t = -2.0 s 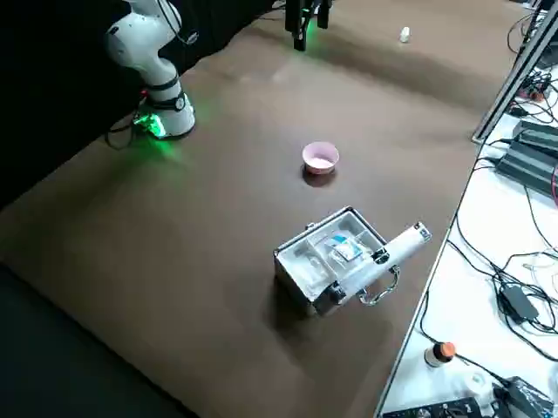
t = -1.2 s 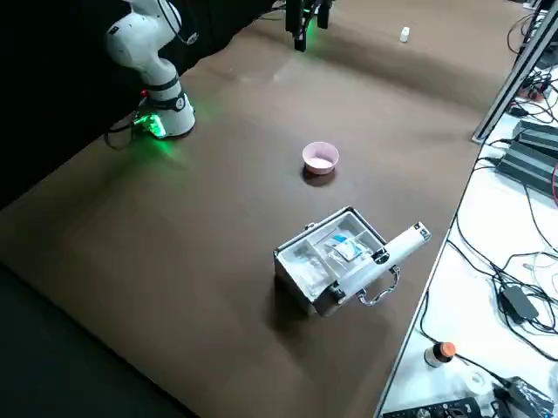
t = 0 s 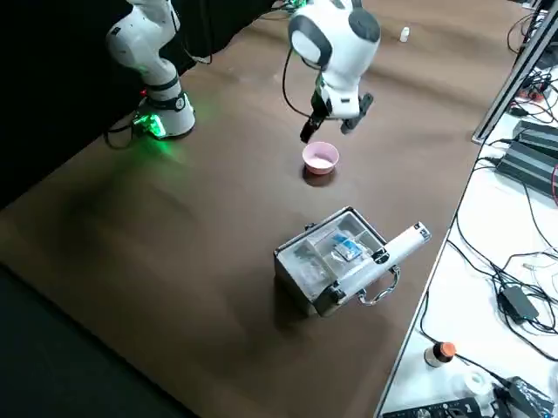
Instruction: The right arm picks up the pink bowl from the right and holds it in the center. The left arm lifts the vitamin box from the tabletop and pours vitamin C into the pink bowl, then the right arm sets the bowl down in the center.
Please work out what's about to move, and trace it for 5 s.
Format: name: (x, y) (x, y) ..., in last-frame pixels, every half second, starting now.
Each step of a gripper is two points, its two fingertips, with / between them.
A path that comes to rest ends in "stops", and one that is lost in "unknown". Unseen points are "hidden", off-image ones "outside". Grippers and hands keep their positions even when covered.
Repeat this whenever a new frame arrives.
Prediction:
pink bowl: (320, 158) (320, 158) (320, 158) (320, 158) (323, 154) (332, 143) (342, 131) (353, 112) (366, 80) (378, 48) (385, 43)
robot's left gripper: outside outside outside (424, 3)/(442, 9) (413, 17)/(429, 25) (406, 27)/(421, 34) (404, 29)/(419, 37) (402, 33)/(418, 39) (404, 36)/(415, 40) (405, 37)/(412, 40) (408, 38)/(414, 41)
robot's right gripper: (306, 139)/(320, 120) (308, 161)/(318, 149) (310, 169)/(318, 158) (309, 170)/(315, 161) (311, 168)/(314, 164) (313, 166)/(313, 166) (327, 145)/(328, 144) (339, 110)/(340, 110) (355, 63)/(356, 63) (365, 37)/(365, 37) (373, 31)/(374, 31)

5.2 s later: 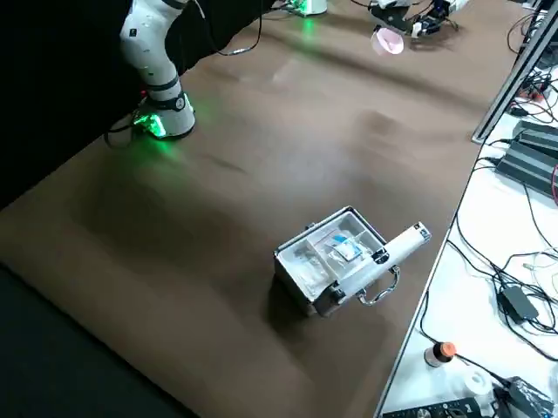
small white vitamin bottle: (416, 30) (425, 19) (430, 12) (433, 7) (428, 7) (420, 8) (419, 9) (419, 9) (418, 11) stops
robot's left gripper: (413, 34)/(419, 37) (425, 21)/(431, 24) (431, 21)/(438, 23) (432, 14)/(438, 17) (428, 14)/(435, 16) (417, 18)/(423, 20) (415, 22)/(420, 25) (419, 20)/(425, 23) (415, 23)/(420, 25) (416, 24)/(421, 26) (420, 25)/(424, 27)
robot's right gripper: (375, 30)/(375, 30) (377, 27)/(378, 27) (379, 20)/(380, 20) stops

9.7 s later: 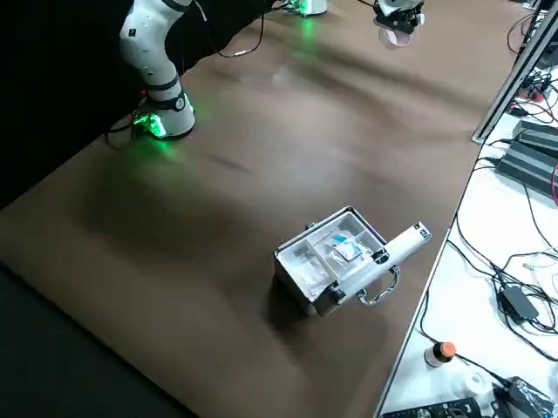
pink bowl: (395, 35) (395, 36) (395, 36) (395, 36) (395, 36) (394, 36) (393, 46) (392, 62) (391, 78) (387, 84) (384, 90)
small white vitamin bottle: (416, 19) (413, 20) (412, 19) (411, 20) (411, 22) (411, 16) hidden hidden hidden hidden (437, 5)
robot's left gripper: (420, 28)/(417, 31) (416, 29)/(412, 32) (415, 29)/(410, 32) (413, 28)/(409, 31) (414, 31)/(412, 33) (410, 29)/(414, 30) (413, 25)/(421, 25) (419, 15)/(428, 16) outside/(439, 3) (436, 2)/(443, 6) (436, 7)/(444, 9)
robot's right gripper: (382, 23)/(382, 23) (382, 24)/(382, 24) (382, 24)/(382, 24) (382, 24)/(383, 24) (382, 22)/(383, 22) (380, 22)/(381, 23) (382, 23)/(383, 23) (382, 32)/(383, 33) (377, 69)/(378, 69) (375, 77)/(375, 77) (371, 88)/(372, 88)

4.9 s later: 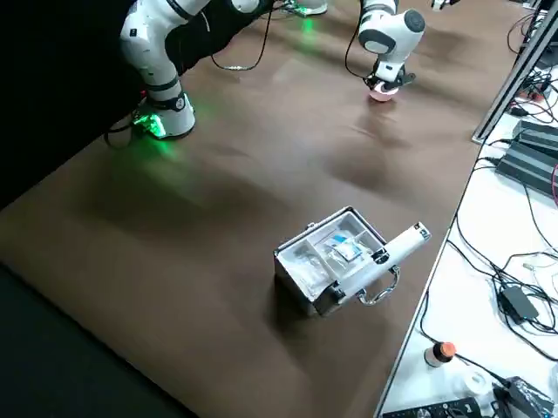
small white vitamin bottle: (438, 3) (433, 15) hidden hidden hidden (421, 36) stops
robot's left gripper: (436, 6)/(444, 8) (434, 16)/(442, 16) (419, 31)/(426, 33) (418, 35)/(424, 37) (417, 38)/(423, 39) (421, 33)/(435, 36) (429, 20)/(447, 25) (440, 1)/(459, 7) outside outside outside
robot's right gripper: (371, 87)/(372, 87) (372, 90)/(372, 90) (374, 91)/(374, 91) (375, 93)/(376, 92) (376, 91)/(391, 84) (381, 77)/(401, 68) (376, 56)/(399, 43) (354, 57)/(380, 42) (328, 55)/(353, 40) (306, 54)/(331, 38) (296, 50)/(320, 32)

